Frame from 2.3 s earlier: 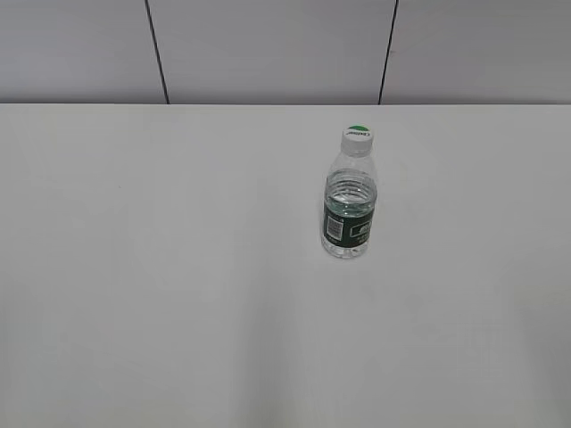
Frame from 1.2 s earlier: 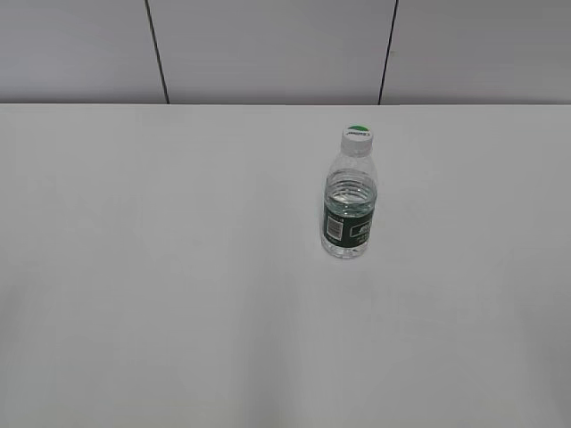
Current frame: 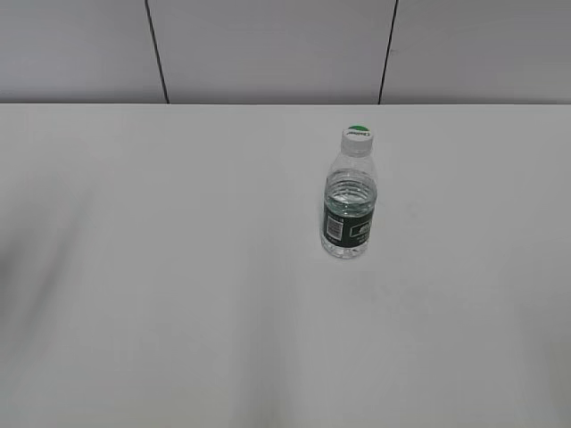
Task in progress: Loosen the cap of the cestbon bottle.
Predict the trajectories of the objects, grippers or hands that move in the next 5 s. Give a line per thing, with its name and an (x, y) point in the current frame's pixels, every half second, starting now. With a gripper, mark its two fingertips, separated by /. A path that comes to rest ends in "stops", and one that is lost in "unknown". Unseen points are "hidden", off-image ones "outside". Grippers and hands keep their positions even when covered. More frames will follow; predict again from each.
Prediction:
robot's left gripper: outside (35, 139)/(83, 150) (153, 160)/(187, 175) (234, 174)/(257, 196) (269, 191)/(287, 213) (281, 183)/(302, 212) (310, 189)/(331, 221) (336, 194)/(357, 226) (353, 196)/(378, 228) (351, 205)/(371, 229) (356, 213)/(373, 240)

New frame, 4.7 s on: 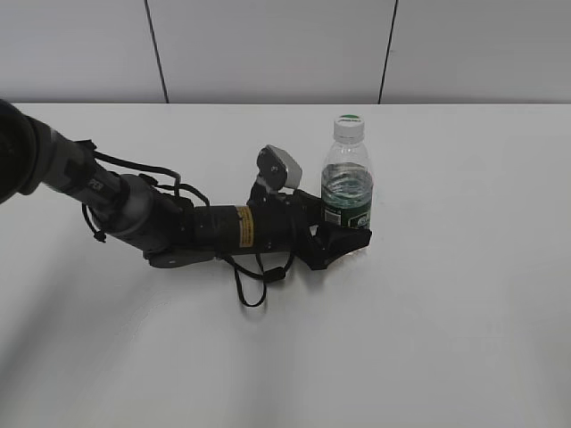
clear water bottle with green label: (346, 191) (352, 201) stops
white and green bottle cap: (349, 128) (358, 142) (362, 145) stops
robot's left gripper: (351, 205)/(370, 228) (358, 215)/(374, 244) (358, 217)/(374, 246) stops
robot's right gripper: outside outside outside (554, 204)/outside (449, 138)/(492, 148) (370, 108)/(414, 106) (351, 98)/(391, 94) (343, 147)/(382, 142) (350, 150)/(379, 146) (356, 151)/(374, 144) (358, 159)/(371, 136)

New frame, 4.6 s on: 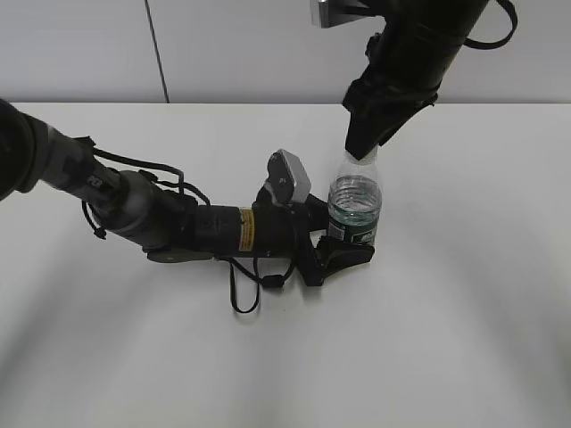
robot's right gripper: (357, 153)/(372, 143) (354, 160)/(374, 134) (331, 135)/(378, 137) (343, 148)/(380, 148) (353, 152)/(374, 147) (360, 160)/(374, 137) (340, 145)/(388, 141) (350, 145)/(372, 141) (359, 151)/(369, 133) (339, 144)/(375, 132) (334, 141)/(380, 142)

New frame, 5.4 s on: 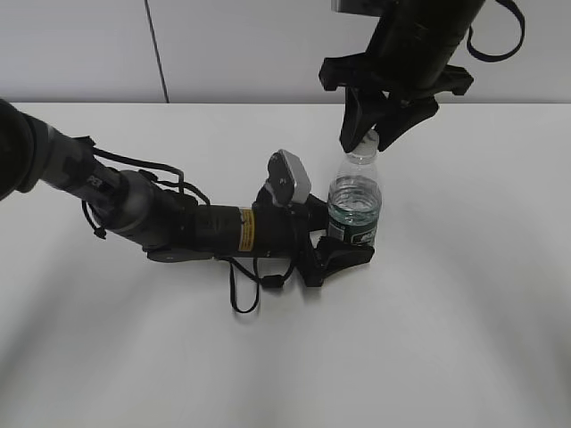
white and green bottle cap: (362, 142) (363, 143) (364, 145) (360, 130) (376, 112) (403, 103) hidden (460, 261) (457, 263) (454, 263) (451, 264)
robot's right gripper: (349, 146)/(373, 146) (357, 153)/(368, 141) (359, 154)/(369, 140) (359, 143)/(363, 126) (363, 111)/(374, 97) (425, 130)/(444, 120) (476, 236)/(499, 230) (449, 261)/(471, 259) (443, 270)/(465, 268) (443, 269)/(465, 268) (438, 271)/(470, 268)

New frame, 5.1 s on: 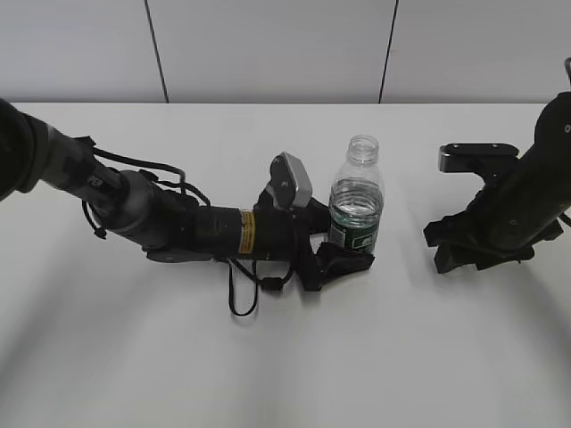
robot's left gripper: (359, 220)/(375, 254) (353, 224)/(367, 262) (318, 194)/(330, 232) (227, 134)/(258, 163) (107, 162)/(158, 173) (63, 174)/(123, 182) outside/(3, 103) outside outside stops
robot's right gripper: (438, 271)/(471, 269) (445, 245)/(478, 242) (452, 230)/(487, 227) (473, 221)/(510, 218) (515, 216)/(556, 212) outside outside outside stops

